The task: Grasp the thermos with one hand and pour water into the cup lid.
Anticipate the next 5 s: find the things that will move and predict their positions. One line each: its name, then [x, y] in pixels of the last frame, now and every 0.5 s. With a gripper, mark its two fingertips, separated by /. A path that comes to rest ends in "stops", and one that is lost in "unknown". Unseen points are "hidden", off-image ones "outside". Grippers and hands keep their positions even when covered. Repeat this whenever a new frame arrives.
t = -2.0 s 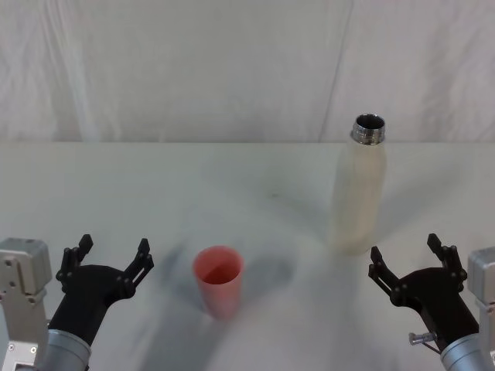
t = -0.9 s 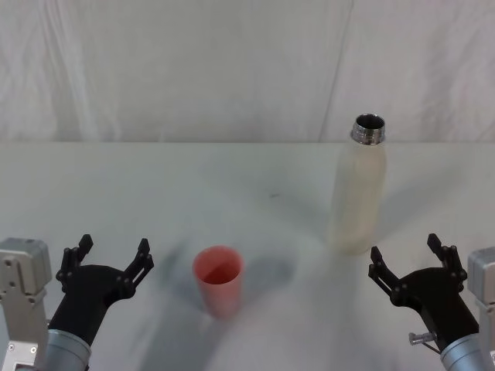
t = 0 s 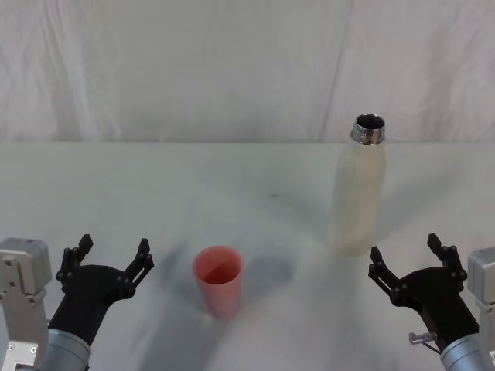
robot's right gripper: [370, 244]/[424, 234] [370, 244]/[424, 234] [370, 244]/[424, 234] [369, 244]/[422, 235] [361, 241]/[413, 229] [353, 227]/[402, 212] [351, 217]/[398, 203] [343, 215]/[388, 201] [337, 217]/[381, 202] [335, 214]/[378, 200] [335, 209]/[378, 197]

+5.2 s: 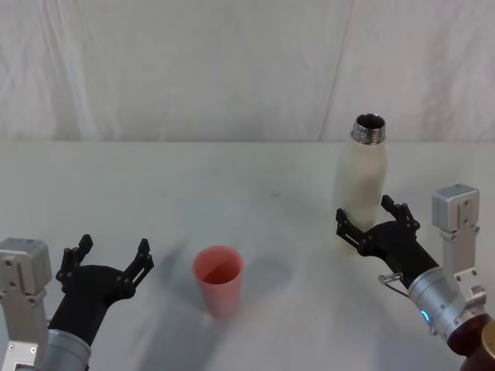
cream thermos with steel neck: [358, 189] [357, 189] [358, 189] [359, 189] [361, 189] [361, 189] [361, 188] [357, 182] [356, 178] [356, 186] [352, 192]
robot's right gripper: [334, 208]/[377, 196] [329, 204]/[372, 192] [326, 201]/[369, 190] [325, 196]/[368, 186] [327, 195]/[368, 185] [327, 196]/[368, 186] [327, 196]/[368, 186] [324, 191]/[364, 178] [324, 192]/[364, 171] [330, 199]/[370, 172] [321, 206]/[358, 173]

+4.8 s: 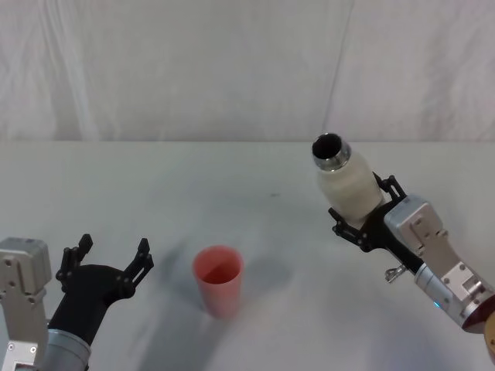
cream thermos with steel neck: [354, 192] [348, 192] [346, 192] [337, 188] [331, 192] [326, 197] [321, 199] [315, 202] [310, 203] [306, 204] [302, 208]
robot's right gripper: [325, 206]/[363, 174] [319, 205]/[356, 172] [318, 206]/[354, 172] [311, 204]/[346, 170] [303, 205]/[335, 169] [308, 213]/[337, 175] [309, 218]/[335, 179] [303, 219]/[327, 180] [295, 215]/[317, 176] [292, 215]/[312, 176] [291, 220]/[307, 180]

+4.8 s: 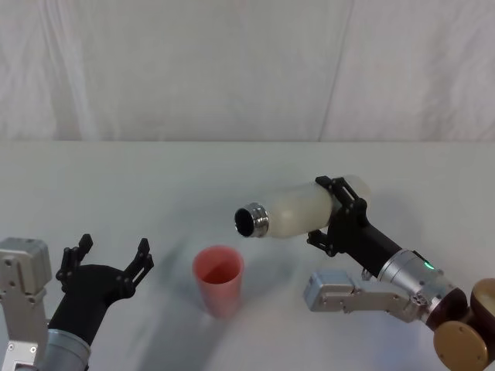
cream thermos with steel neck: [305, 207] [298, 209] [292, 209] [287, 209] [285, 209] [283, 209] stops
robot's right gripper: [292, 219]/[309, 179] [287, 219]/[302, 179] [282, 218]/[296, 178] [277, 218]/[289, 179] [275, 217]/[286, 178] [273, 218]/[283, 180] [272, 217]/[280, 179] [269, 217]/[277, 179] [271, 216]/[278, 178] stops

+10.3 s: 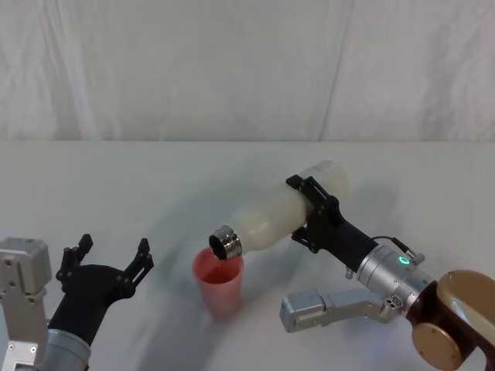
cream thermos with steel neck: [281, 209] [281, 210] [281, 210] [281, 210] [281, 209] [281, 210] [281, 210] [281, 210] [283, 206] [282, 201] [299, 193]
robot's right gripper: [273, 217]/[280, 180] [274, 217]/[281, 181] [273, 218]/[280, 181] [273, 217]/[280, 180] [273, 217]/[280, 180] [273, 217]/[280, 181] [273, 218]/[280, 181] [273, 218]/[280, 181] [273, 214]/[283, 177] [272, 209]/[288, 168] [288, 207]/[313, 165]

